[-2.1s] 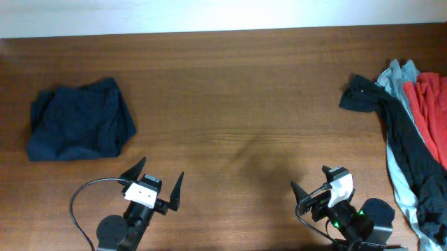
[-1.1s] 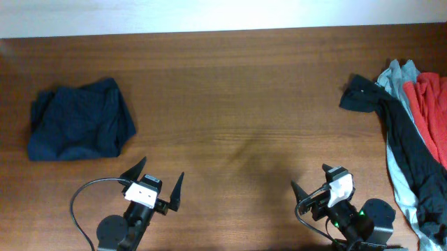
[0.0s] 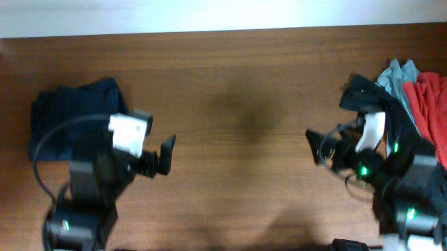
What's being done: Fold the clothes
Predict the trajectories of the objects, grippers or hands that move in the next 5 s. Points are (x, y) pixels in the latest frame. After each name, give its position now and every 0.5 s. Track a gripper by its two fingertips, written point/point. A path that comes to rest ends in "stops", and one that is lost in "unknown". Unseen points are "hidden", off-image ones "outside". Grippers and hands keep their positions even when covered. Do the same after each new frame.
dark green-black T-shirt: (409, 148) (409, 148) (409, 148) (409, 148) (336, 130) (263, 113) (239, 110) (248, 118) (256, 125) (249, 129) (242, 132)
robot's left gripper: (135, 125)/(175, 137) (149, 127)/(184, 134) (150, 128)/(185, 135) (150, 128)/(185, 135) (146, 128)/(181, 135) (114, 114)/(156, 118) (79, 114)/(131, 114) (79, 114)/(130, 113) (79, 113)/(130, 113) (85, 111)/(134, 111) (103, 109)/(148, 111)
robot's right gripper: (308, 131)/(337, 126) (334, 124)/(362, 142) (436, 170)/(445, 202) (424, 178)/(424, 178) (376, 102)/(377, 102) (259, 90)/(259, 90) (202, 112)/(203, 112) (340, 59)/(341, 59) (224, 99)/(235, 97) (250, 94)/(273, 94) (228, 107)/(245, 107)

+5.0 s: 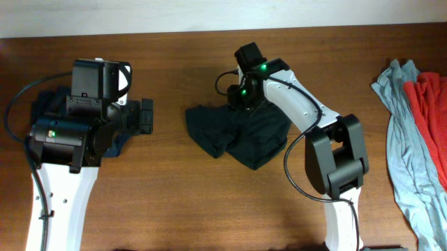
dark green-black T-shirt: (242, 132) (242, 132) (252, 111) (264, 93) (269, 91) (271, 89) (273, 94) (275, 103) (278, 112) (254, 122) (232, 127)
robot's left gripper: (103, 109)/(148, 111) (103, 109)/(149, 111) (103, 112)/(148, 114) (136, 106)/(177, 112) (226, 105)/(250, 128) (252, 110)/(261, 122) (245, 112)/(245, 112) (263, 138)/(263, 138) (258, 141)/(258, 141) (176, 104)/(176, 104) (147, 106)/(147, 106)
robot's right gripper: (228, 107)/(245, 107) (233, 113)/(240, 114) (252, 83)/(252, 83) (267, 65)/(268, 65) (263, 67)/(263, 67) (263, 68)/(263, 67) (280, 68)/(280, 68) (323, 65)/(323, 65) (324, 45)/(325, 45) (222, 58)/(240, 53) (264, 134)/(284, 130)

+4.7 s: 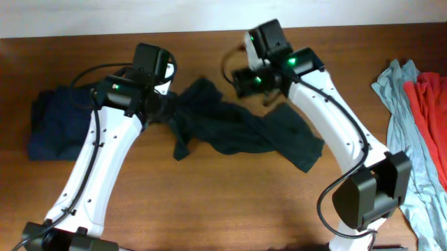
dark green-black T-shirt: (237, 126) (228, 127) (227, 124) (227, 120) (227, 119) (227, 119) (228, 119) (222, 120) (219, 119) (220, 122) (217, 119)
robot's left gripper: (160, 107)/(160, 107) (144, 106)/(144, 106) (144, 105)/(144, 105) (137, 105)/(137, 105) (137, 103)/(137, 103) (137, 100)/(137, 100) (137, 100)/(137, 100) (137, 96)/(137, 96) (137, 97)/(137, 97) (138, 93)/(138, 93) (139, 93)/(139, 93)
robot's right gripper: (239, 90)/(264, 84) (274, 155)/(292, 152) (289, 161)/(289, 161) (298, 94)/(299, 94) (286, 72)/(314, 75) (290, 124)/(312, 128) (288, 137)/(288, 138) (300, 111)/(303, 111) (298, 130)/(299, 130) (286, 105)/(300, 107) (282, 121)/(302, 124)

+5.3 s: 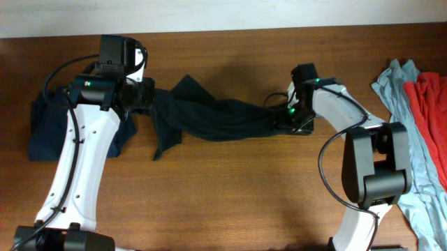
dark green-black T-shirt: (215, 118) (218, 127) (225, 132) stops
robot's right gripper: (272, 129)/(290, 132) (291, 145)/(292, 145) (281, 140)/(306, 143) (292, 146)/(294, 147) (276, 118)/(303, 123) (283, 141)/(290, 142) (272, 128)/(283, 131) (285, 123)/(305, 131) (288, 122)/(302, 127) (288, 123)/(300, 129) (303, 115)/(303, 115)

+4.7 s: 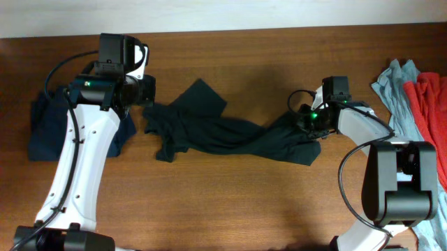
robot's left gripper: (139, 88)/(143, 88) (151, 101)/(155, 101) (179, 143)/(183, 143) (182, 143)/(187, 144) (180, 148)/(188, 150) (185, 145)/(185, 145) (142, 104)/(142, 104) (142, 114)/(142, 114) (155, 125)/(155, 125) stops
robot's right gripper: (294, 125)/(296, 126) (305, 112)/(305, 112) (305, 112)/(305, 112) (305, 112)/(305, 112) (305, 112)/(305, 112) (305, 112)/(305, 112) (310, 118)/(310, 118) (309, 119)/(311, 120) (296, 123)/(300, 124) (281, 141)/(283, 142) (281, 122)/(281, 122)

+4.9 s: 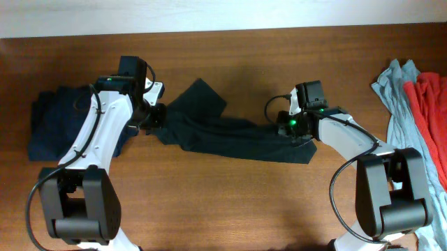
robot's left gripper: (155, 124)/(155, 124) (155, 124)/(155, 124) (155, 123)/(155, 123) (155, 121)/(155, 121) (152, 109)/(152, 109) stops
robot's right gripper: (279, 126)/(279, 126) (285, 136)/(293, 137) (272, 121)/(292, 126) (287, 122)/(287, 123) (302, 99)/(303, 100) (271, 110)/(286, 118) (273, 114)/(284, 119) (280, 105)/(292, 104) (284, 108)/(297, 107) (279, 113)/(290, 111) (285, 113)/(285, 113)

